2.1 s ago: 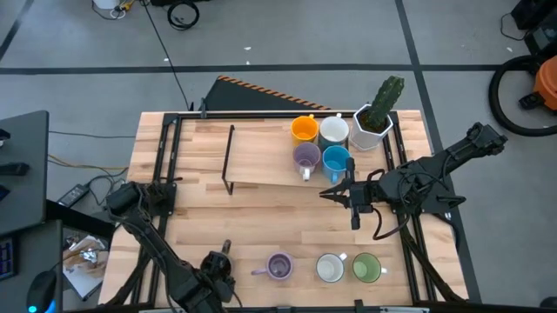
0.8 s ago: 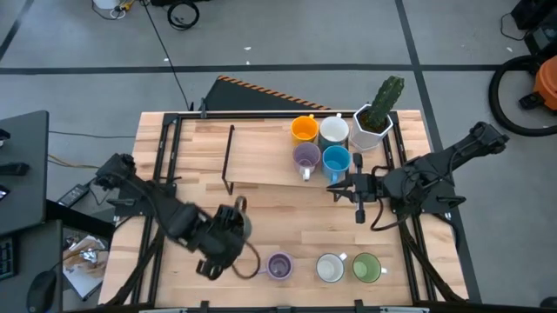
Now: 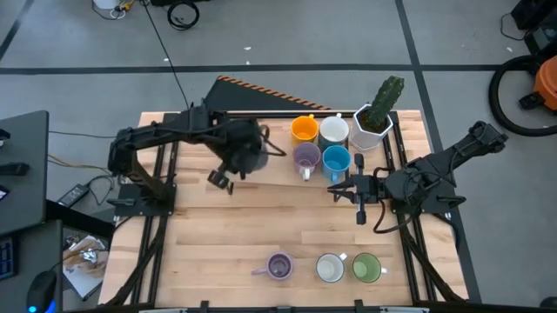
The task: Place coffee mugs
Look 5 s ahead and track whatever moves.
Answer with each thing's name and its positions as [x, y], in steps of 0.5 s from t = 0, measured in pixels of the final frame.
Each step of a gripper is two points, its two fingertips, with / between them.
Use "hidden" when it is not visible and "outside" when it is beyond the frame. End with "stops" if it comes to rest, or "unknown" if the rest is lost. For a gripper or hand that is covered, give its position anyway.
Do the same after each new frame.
dark gray mug: [254, 156] [262, 139] [268, 129] [270, 130] [272, 131] stops
robot's left gripper: [247, 168]/[246, 170] [259, 145]/[259, 147] [269, 142]/[268, 144] [270, 142]/[269, 145] [272, 144]/[271, 149] [274, 141]/[272, 150] [279, 138]/[277, 147] [270, 133]/[268, 141] [259, 135]/[258, 141] [237, 152]/[237, 156] [250, 132]/[250, 136]
robot's right gripper: [327, 191]/[327, 189] [327, 190]/[327, 188] [327, 190]/[327, 188] [327, 190]/[327, 188] [327, 190]/[327, 188] [327, 190]/[327, 188] [326, 189]/[326, 188] [320, 162]/[321, 160] [301, 143]/[302, 143] [297, 144]/[297, 144] [295, 132]/[295, 132]

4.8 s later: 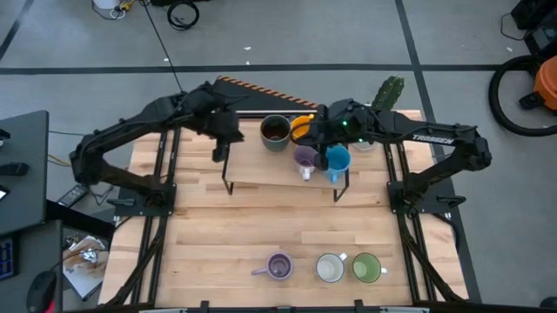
robot's left gripper: [244, 138]/[244, 141] [250, 126]/[250, 132] [258, 125]/[259, 132] [263, 130]/[263, 137] [259, 127]/[259, 135] [261, 135]/[260, 142] [263, 135]/[262, 142] [263, 136]/[262, 143] [260, 136]/[259, 143] [254, 162]/[253, 169] [242, 226]/[239, 234]
robot's right gripper: [296, 142]/[296, 142] [293, 127]/[293, 126] [292, 122]/[292, 121] [292, 118]/[293, 117] [294, 116]/[294, 115] [288, 143]/[288, 143] [289, 138]/[289, 137] [289, 136]/[289, 136] [290, 139]/[290, 139] [299, 169]/[299, 168] [307, 202]/[307, 201]

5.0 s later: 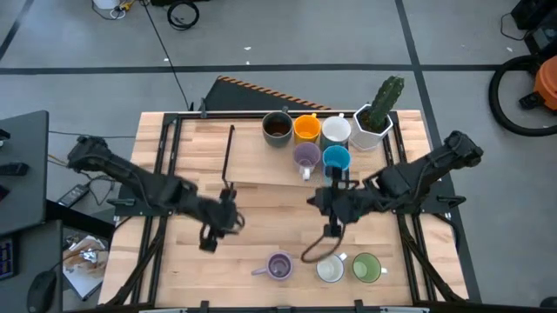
lavender mug: [278, 266] [278, 266] [278, 266] [279, 266] [280, 267] [279, 265] [278, 264] [276, 257] [273, 228] [269, 198] [265, 177]
robot's left gripper: [242, 226]/[239, 234] [245, 264]/[243, 275] [256, 264]/[255, 278] [267, 263]/[266, 277] [267, 260]/[268, 274] [266, 260]/[267, 271] [265, 259]/[266, 269] [262, 261]/[262, 264] [251, 238]/[251, 241] [249, 201]/[250, 204] [251, 172]/[252, 174]
robot's right gripper: [307, 202]/[307, 201] [309, 221]/[309, 220] [309, 219]/[309, 219] [308, 217]/[308, 216] [309, 217]/[309, 216] [309, 217]/[309, 216] [309, 217]/[309, 216] [309, 217]/[309, 216] [311, 217]/[312, 216] [317, 220]/[317, 219] [317, 220]/[317, 220]

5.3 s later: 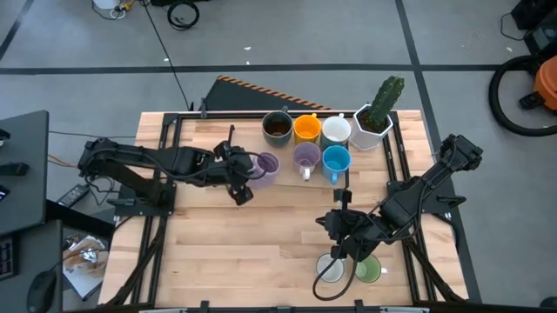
lavender mug: [263, 170] [261, 164] [265, 165] [271, 170] [272, 168] [273, 167] stops
robot's left gripper: [251, 169]/[252, 172] [249, 164]/[250, 167] [253, 170]/[254, 173] [259, 174]/[260, 177] [260, 169]/[262, 172] [262, 167]/[264, 170] [262, 168]/[267, 175] [261, 171]/[266, 179] [262, 174]/[266, 183] [266, 175]/[269, 184] [271, 174]/[273, 184]
robot's right gripper: [317, 221]/[317, 220] [316, 221]/[316, 221] [316, 222]/[316, 221] [316, 222]/[316, 221] [316, 222]/[316, 221] [316, 222]/[316, 221] [316, 223]/[316, 222] [300, 207]/[300, 207] [288, 183]/[289, 176] [285, 174]/[285, 166] [286, 170]/[287, 162]

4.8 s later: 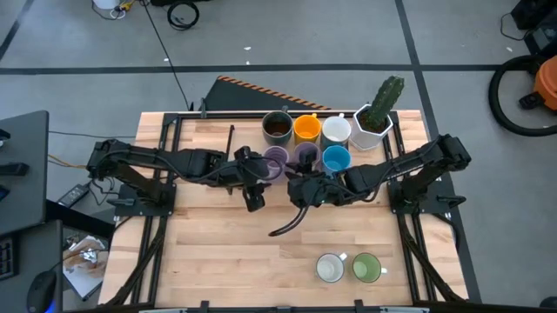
white mug with dark rim: [330, 268] [330, 268] [330, 268] [330, 268] [330, 268] [330, 268] [330, 268] [330, 268] [329, 265] [322, 256] [298, 235]
robot's left gripper: [268, 175]/[271, 184] [269, 174]/[271, 183] [265, 172]/[267, 182] [265, 172]/[267, 182] [258, 172]/[260, 182] [255, 174]/[257, 184] [253, 198]/[253, 208] [253, 199]/[253, 209] [250, 206]/[249, 216] [231, 243]/[228, 254] [228, 247]/[225, 257]
robot's right gripper: [286, 171]/[286, 164] [286, 170]/[287, 163] [287, 167]/[288, 160] [288, 171]/[289, 163] [300, 181]/[302, 172] [312, 210]/[312, 201] [322, 254]/[320, 245] [327, 262]/[323, 254] [327, 257]/[325, 253] [317, 245]/[316, 243] [288, 227]/[287, 227]

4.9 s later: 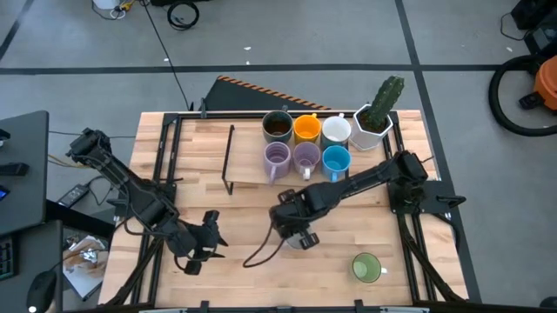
white mug with dark rim: [298, 236] [295, 231] [301, 230] [303, 230] [303, 230] [303, 230] [303, 230] [303, 229] [303, 229] [296, 227] [293, 225]
robot's left gripper: [228, 247]/[224, 257] [229, 244]/[226, 255] [233, 246]/[231, 257] [237, 244]/[234, 255] [251, 238]/[248, 248] [274, 236]/[270, 246] [290, 234]/[285, 243] [297, 235]/[292, 243] [295, 234]/[289, 241] [290, 236]/[287, 239] [285, 238]/[284, 239]
robot's right gripper: [293, 227]/[293, 226] [288, 224]/[287, 223] [298, 222]/[298, 221] [300, 223]/[298, 219] [305, 224]/[301, 213] [324, 236]/[323, 224] [335, 238]/[335, 226] stops

